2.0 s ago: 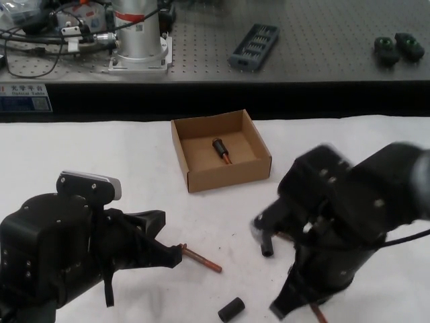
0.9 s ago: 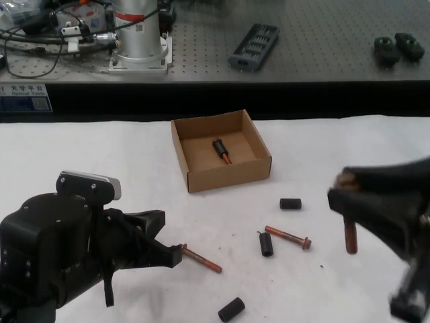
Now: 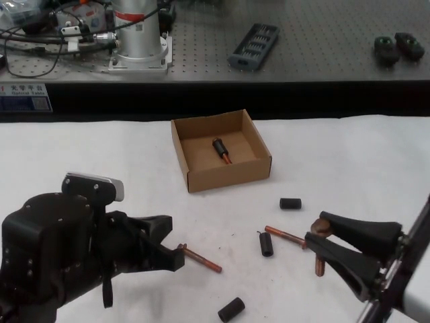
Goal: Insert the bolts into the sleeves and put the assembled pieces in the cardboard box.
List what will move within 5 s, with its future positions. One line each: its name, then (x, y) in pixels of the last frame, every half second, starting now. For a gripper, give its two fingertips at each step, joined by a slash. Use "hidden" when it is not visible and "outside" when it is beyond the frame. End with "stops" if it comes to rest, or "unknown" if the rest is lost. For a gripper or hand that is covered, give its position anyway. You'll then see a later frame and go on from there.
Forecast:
rusty flanged bolt: (321, 246) (311, 254) (312, 254) (312, 256) stops
robot's left gripper: (166, 225)/(166, 225) (159, 228)/(172, 233) (101, 210)/(118, 222) (91, 197)/(111, 212) (88, 237)/(112, 237) (107, 231)/(130, 225) (102, 243)/(124, 234) (106, 243)/(125, 235) (113, 249)/(124, 245) (124, 244)/(135, 243) (157, 196)/(167, 197)
robot's right gripper: (315, 229)/(323, 219) (306, 237)/(314, 227) (307, 238)/(314, 228) (307, 239)/(315, 230) stops

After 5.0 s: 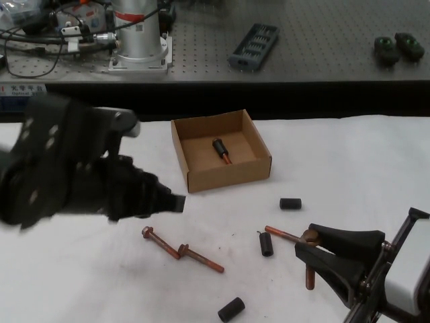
rusty flanged bolt: (310, 258) (302, 197) (279, 146) (260, 146) (250, 163) (246, 180) (244, 185) (242, 188) (242, 187) (242, 177) (241, 174)
black sleeve: hidden (164, 193) (182, 195) (206, 206) (233, 219) (238, 222) (238, 222) (237, 222) stops
robot's left gripper: (157, 196)/(167, 197) (152, 182)/(162, 188) (180, 196)/(188, 205) (216, 203)/(223, 213) (238, 221)/(244, 232) (238, 219)/(243, 231) (238, 220)/(243, 231) (237, 219)/(243, 229) stops
robot's right gripper: (306, 241)/(313, 232) (320, 199)/(329, 192) (272, 118)/(280, 113) (262, 124)/(268, 119) (248, 145)/(252, 138) (242, 169)/(245, 161) (238, 172)/(241, 164) (238, 175)/(241, 167) (238, 175)/(241, 166) (238, 169)/(241, 161) (242, 151)/(244, 142)

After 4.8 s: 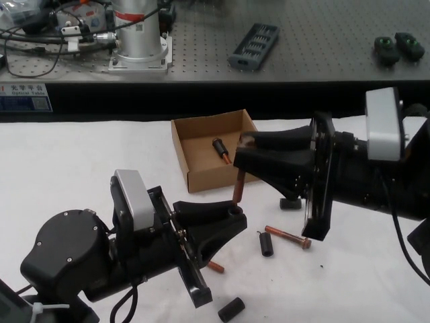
rusty flanged bolt: (242, 168) (241, 182) (239, 190) (240, 195) (240, 198) (239, 195) (239, 192) (238, 191) (237, 194) stops
black sleeve: (234, 217) (238, 222) (239, 224) (239, 226) (239, 226) (239, 215) (238, 204) (238, 197) (237, 195) (237, 193) (237, 191)
robot's left gripper: (235, 215)/(241, 225) (239, 221)/(244, 231) (239, 222)/(245, 232) (239, 225)/(245, 236) (240, 226)/(245, 236) (239, 219)/(245, 228) (237, 213)/(243, 221) (237, 190)/(243, 198) stops
robot's right gripper: (240, 155)/(243, 147) (239, 164)/(241, 156) (236, 176)/(239, 168) (235, 182)/(238, 174) (235, 187)/(238, 179) (235, 185)/(237, 177) (235, 185)/(237, 177) (234, 180)/(236, 172) (234, 179)/(236, 172) (235, 176)/(237, 169) (234, 188)/(238, 169)

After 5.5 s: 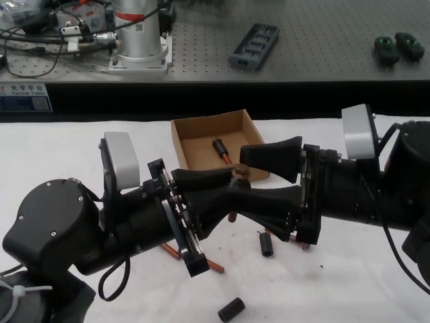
rusty flanged bolt: (237, 193) (232, 186) (215, 174) (213, 138) (218, 73) (215, 73) (202, 113) (202, 141) (202, 148) (204, 153) (210, 156)
black sleeve: (239, 188) (233, 181) (215, 168) (213, 133) (219, 68) (216, 67) (202, 110) (202, 138) (202, 143) (205, 148) (211, 153)
robot's left gripper: (239, 184)/(245, 193) (235, 181)/(241, 190) (218, 161)/(225, 166) (212, 147)/(221, 147) (212, 63)/(224, 62) (212, 68)/(223, 67) (202, 104)/(211, 102) (202, 136)/(211, 135) (201, 142)/(209, 141) (203, 144)/(212, 143) (201, 143)/(219, 143)
robot's right gripper: (232, 191)/(243, 161) (235, 172)/(245, 146) (286, 164)/(283, 131) (330, 171)/(333, 169) (332, 175)/(334, 173) stops

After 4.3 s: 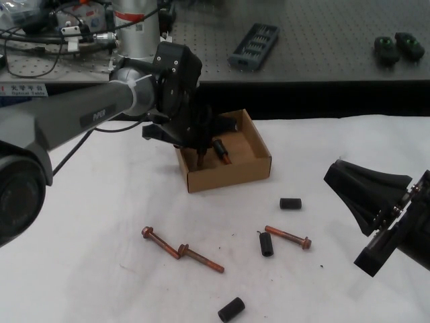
rusty flanged bolt: (202, 151) (208, 155) (213, 157) stops
black sleeve: (202, 146) (209, 151) (214, 155) stops
robot's left gripper: (201, 142)/(210, 141) (201, 143)/(219, 142) (201, 120)/(219, 120) (198, 99)/(199, 100) (176, 130)/(177, 130) (149, 214)/(150, 213) (144, 234)/(165, 222) (145, 237)/(166, 223) (153, 242)/(169, 230) (155, 241)/(171, 230) (165, 240)/(169, 238)

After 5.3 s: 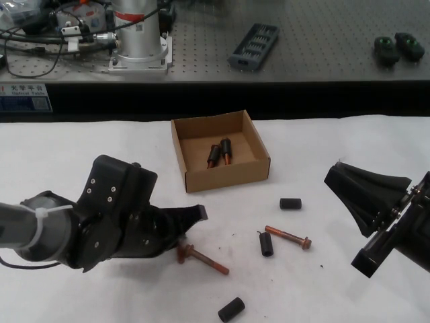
rusty flanged bolt: (178, 241) (182, 231) (150, 206) (127, 200) (128, 203) (129, 205) (128, 206) (127, 207) (114, 205) (58, 201) (52, 205)
rusty flanged bolt: (206, 260) (215, 258) stops
robot's left gripper: (171, 239)/(175, 237) (188, 229)/(192, 229) (156, 204)/(161, 206) (124, 201)/(130, 204) (126, 203)/(131, 206) (127, 206)/(132, 209) (127, 206)/(132, 210) (126, 209)/(132, 212) (113, 205)/(119, 208) (63, 200)/(70, 201) (54, 203)/(61, 204)
robot's right gripper: (333, 176)/(336, 174) (333, 176)/(336, 174) (333, 176)/(336, 174) (318, 209)/(319, 208) (264, 281)/(274, 270) (269, 264)/(272, 241) (289, 308)/(281, 286) (247, 294)/(237, 274) (246, 304)/(236, 285) (237, 310)/(227, 291) (237, 317)/(228, 300)

